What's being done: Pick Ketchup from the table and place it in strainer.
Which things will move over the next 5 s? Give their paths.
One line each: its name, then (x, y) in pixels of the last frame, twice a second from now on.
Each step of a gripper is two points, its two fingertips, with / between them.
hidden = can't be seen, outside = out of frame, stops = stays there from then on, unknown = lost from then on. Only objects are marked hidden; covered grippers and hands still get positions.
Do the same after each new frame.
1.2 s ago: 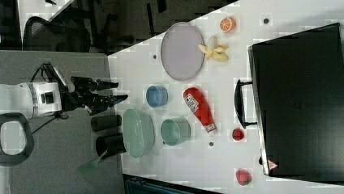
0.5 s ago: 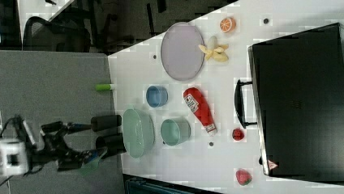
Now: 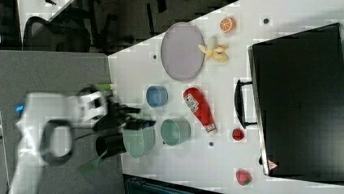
red ketchup bottle: (199, 109) (199, 109) (199, 109) (199, 109) (198, 110) (185, 112) (165, 116) (143, 122) (120, 128) (111, 132) (121, 133)
black robot gripper: (141, 110)/(155, 123) (174, 112)/(179, 112) (185, 109)/(191, 108) (196, 106)/(202, 105) (201, 108)/(207, 108) (191, 110)/(196, 110) (171, 114)/(177, 114) (149, 122)/(154, 121) (126, 129)/(130, 128) (117, 133)/(122, 132) (122, 133)/(126, 132)

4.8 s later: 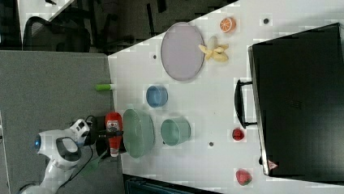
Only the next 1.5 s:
red ketchup bottle: (114, 132) (131, 133) (138, 134) (138, 134)
black robot gripper: (120, 133)/(124, 133) (125, 132)/(129, 132) (120, 122)/(127, 125) (107, 104)/(119, 114)

